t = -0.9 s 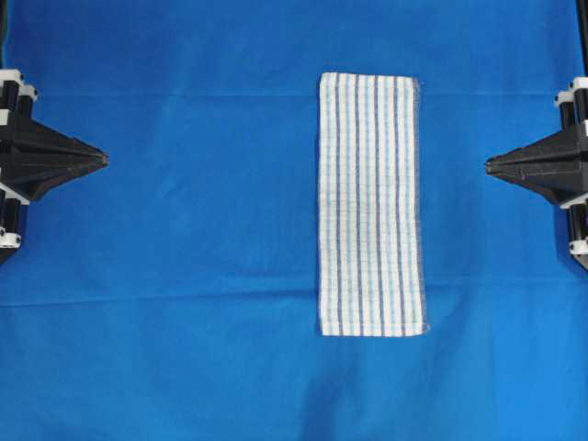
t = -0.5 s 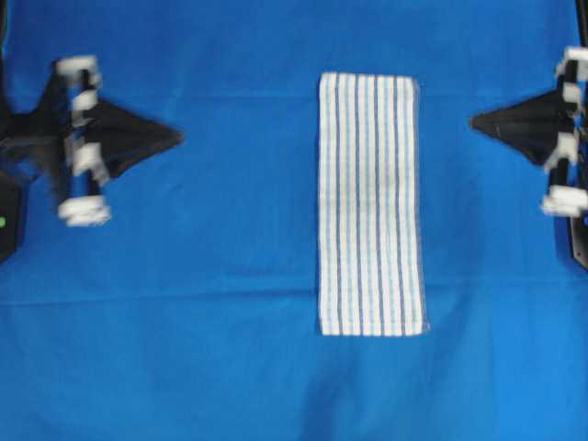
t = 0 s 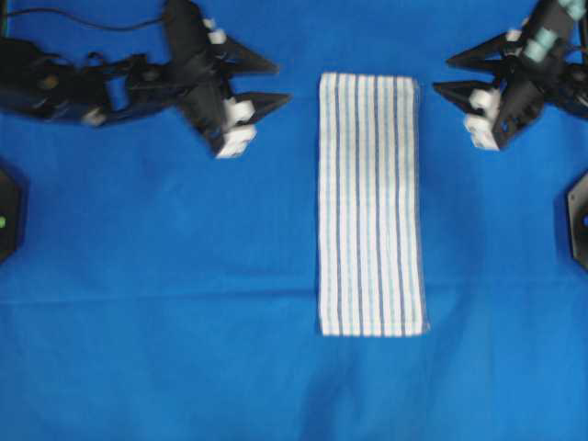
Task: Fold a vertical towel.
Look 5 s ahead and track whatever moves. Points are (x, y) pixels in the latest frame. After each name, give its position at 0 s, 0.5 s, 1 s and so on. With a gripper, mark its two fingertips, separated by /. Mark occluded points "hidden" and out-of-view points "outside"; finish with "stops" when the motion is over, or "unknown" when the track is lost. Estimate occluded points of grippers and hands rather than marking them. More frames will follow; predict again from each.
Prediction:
blue and white striped towel: (370, 206) (370, 206) (371, 203) (371, 201) (372, 207) (372, 216) (373, 226) (373, 234) (374, 239) stops
robot's left gripper: (279, 63)/(293, 102) (306, 45)/(327, 87) (316, 59)/(332, 91) (328, 78)/(331, 86) (331, 46)/(334, 54) (335, 62)/(337, 70) (321, 166)/(321, 175) (315, 248)/(314, 257) (318, 273)/(316, 281) (321, 279)/(319, 288) (323, 257)/(312, 311)
robot's right gripper: (428, 97)/(454, 52) (396, 91)/(420, 52) (395, 93)/(417, 57) (401, 82)/(410, 68) (407, 55)/(417, 39) (416, 62)/(426, 45) (426, 167)/(431, 148) (422, 250)/(424, 231) (420, 276)/(421, 257) (418, 279)/(418, 259) (423, 309)/(421, 256)

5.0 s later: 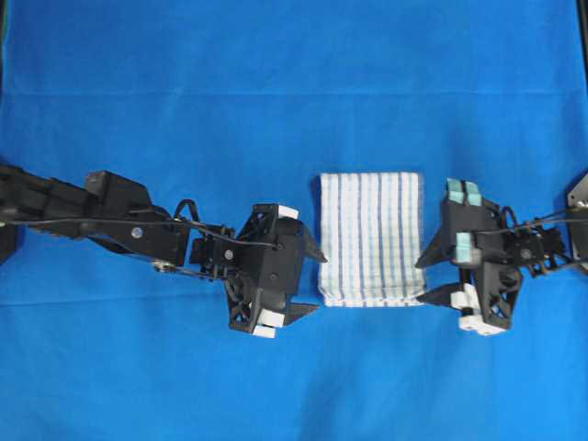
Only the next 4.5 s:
robot's left gripper: (323, 257)/(312, 311) (305, 237)/(291, 300) (232, 180)/(222, 251) (91, 155)/(80, 225) (71, 150)/(63, 215) stops
robot's right gripper: (423, 309)/(421, 256) (451, 296)/(440, 234) (515, 237)/(506, 165) (545, 204)/(543, 133) (528, 192)/(531, 125) (524, 194)/(528, 128) (523, 195)/(527, 128) stops

